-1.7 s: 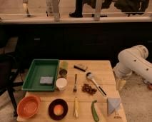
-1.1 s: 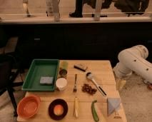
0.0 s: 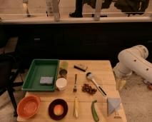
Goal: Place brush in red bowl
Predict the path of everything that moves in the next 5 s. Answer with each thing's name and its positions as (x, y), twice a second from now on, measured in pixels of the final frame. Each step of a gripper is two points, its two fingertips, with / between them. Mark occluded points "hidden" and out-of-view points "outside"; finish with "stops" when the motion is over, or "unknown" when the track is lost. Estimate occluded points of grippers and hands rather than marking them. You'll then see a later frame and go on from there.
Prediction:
robot's right gripper: (118, 89)/(113, 72) (117, 89)/(113, 72) (113, 87)/(111, 71) (107, 84)/(113, 71) (105, 82)/(115, 72) (101, 85)/(112, 76) (97, 86)/(109, 78) (94, 85)/(106, 77) (94, 84)/(105, 77) (93, 84)/(103, 76) (92, 84)/(102, 76)

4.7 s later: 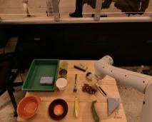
white and black dish brush: (96, 84) (96, 84) (96, 84) (96, 84) (96, 84) (96, 84) (96, 84) (97, 83) stops
robot's right gripper: (92, 84)/(103, 76) (91, 84)/(101, 76) (90, 84)/(99, 75) (90, 84)/(99, 76) (90, 85)/(100, 76) (91, 85)/(100, 76) (92, 84)/(98, 78) (95, 81)/(96, 80) stops

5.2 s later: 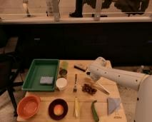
white and black dish brush: (97, 83) (93, 83) (90, 83) (87, 83) (86, 82) (78, 80) (73, 80) (66, 81) (63, 81) (61, 82) (54, 85)
robot's right gripper: (94, 81)/(95, 81) (93, 80)/(93, 79) (85, 81)/(85, 81) (85, 81)/(85, 81) (84, 81)/(84, 80) (76, 80)/(76, 79) (70, 79)/(70, 78) (62, 81)/(62, 80) (60, 82)/(61, 81) (60, 82)/(60, 81) (49, 84)/(50, 83)

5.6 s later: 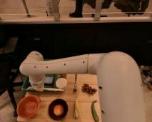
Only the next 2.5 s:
white and black dish brush: (44, 88) (40, 91) (38, 93) (37, 96) (35, 98) (32, 102)
robot's right gripper: (41, 90)/(41, 89) (36, 93)/(37, 92) (36, 94)/(37, 93) (36, 94)/(36, 93) (31, 100)/(31, 99) (28, 104)/(29, 103)

